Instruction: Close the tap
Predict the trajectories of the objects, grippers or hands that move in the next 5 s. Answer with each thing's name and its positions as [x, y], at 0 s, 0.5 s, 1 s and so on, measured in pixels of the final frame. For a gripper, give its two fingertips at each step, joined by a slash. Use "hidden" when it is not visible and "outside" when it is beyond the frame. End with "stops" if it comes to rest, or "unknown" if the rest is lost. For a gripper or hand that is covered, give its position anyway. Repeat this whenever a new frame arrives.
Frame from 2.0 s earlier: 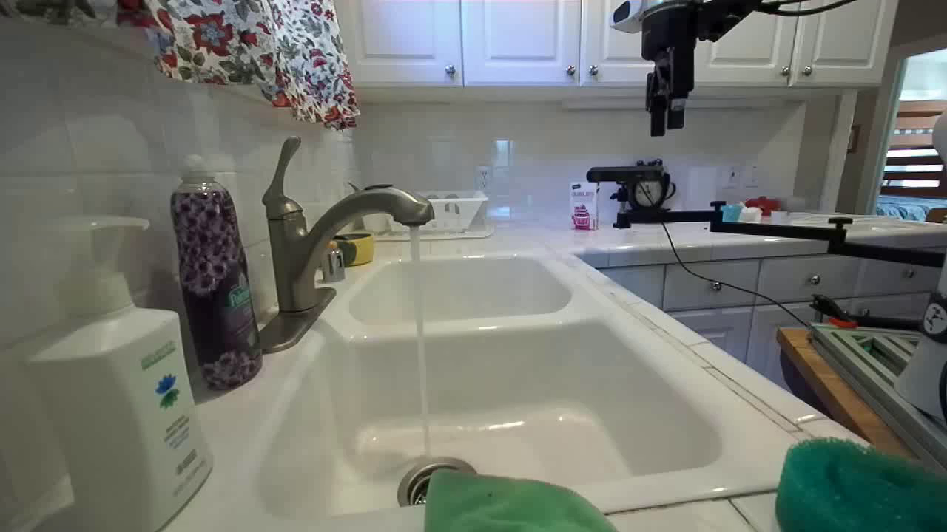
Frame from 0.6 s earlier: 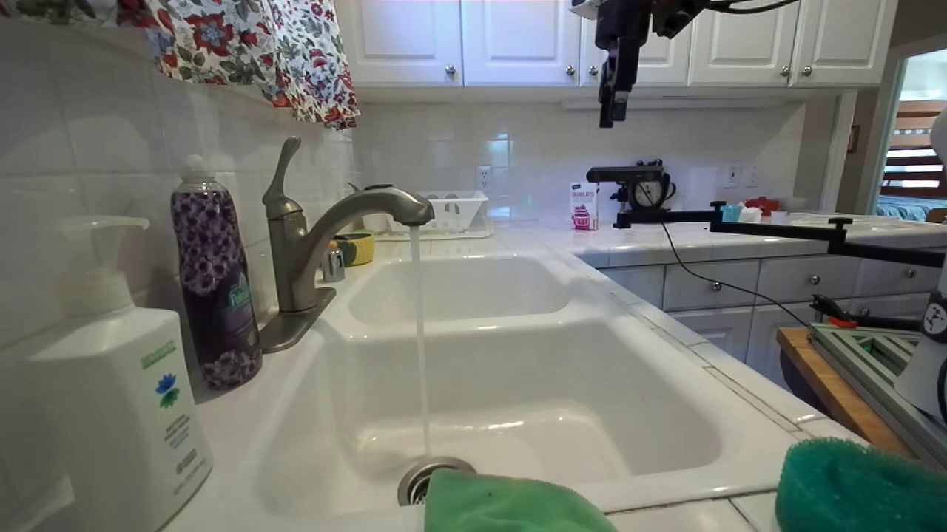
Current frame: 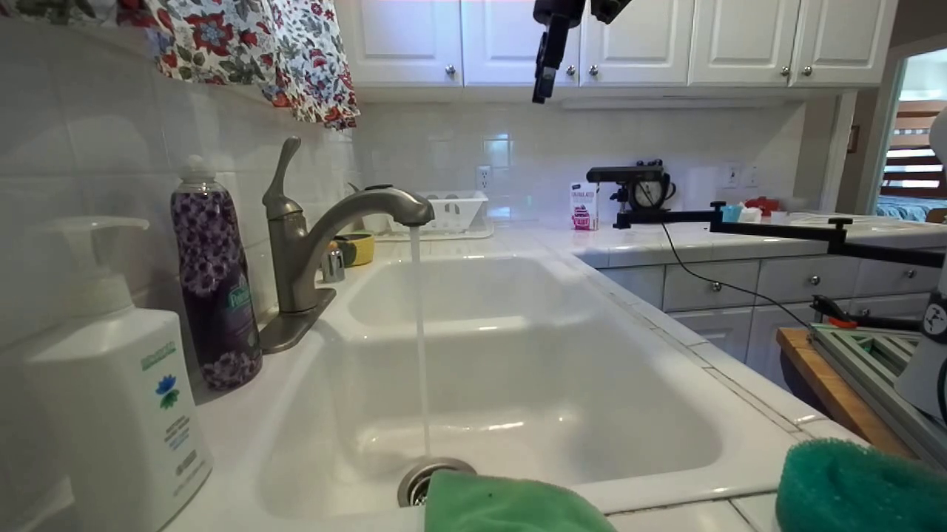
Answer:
gripper: [538, 103]/[544, 99] [484, 98]/[499, 96] [429, 106]/[457, 115] [381, 91]/[416, 114] [357, 98]/[396, 130] [358, 98]/[396, 130] [347, 99]/[385, 132] [327, 90]/[365, 125] [307, 97]/[347, 132] [297, 117]/[325, 142] [289, 125]/[315, 147]

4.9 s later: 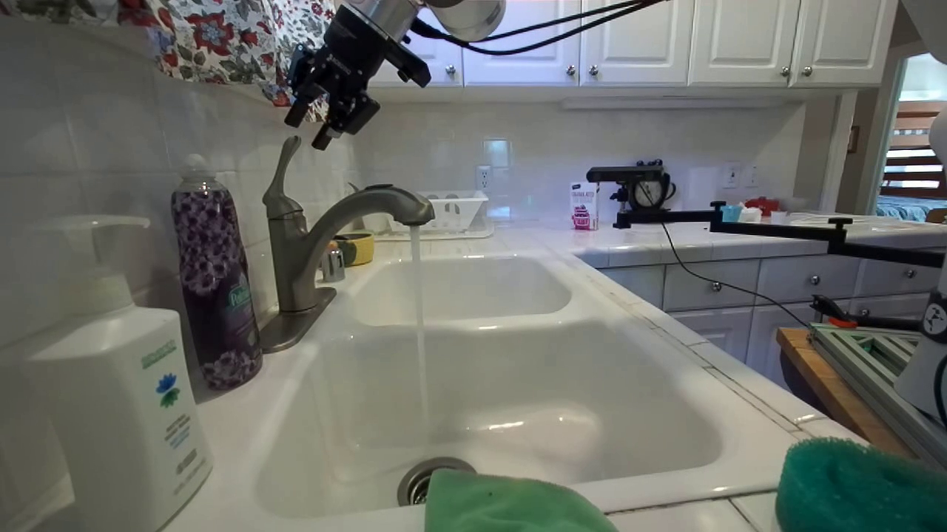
gripper: [291, 125]/[316, 147] [287, 132]/[307, 149] [290, 138]/[299, 146] [290, 138]/[297, 145] [289, 139]/[296, 145] [293, 146]/[301, 152] [299, 154]/[306, 160] [301, 151]/[323, 167] [311, 95]/[368, 126] [374, 73]/[435, 90] [396, 75]/[454, 87]

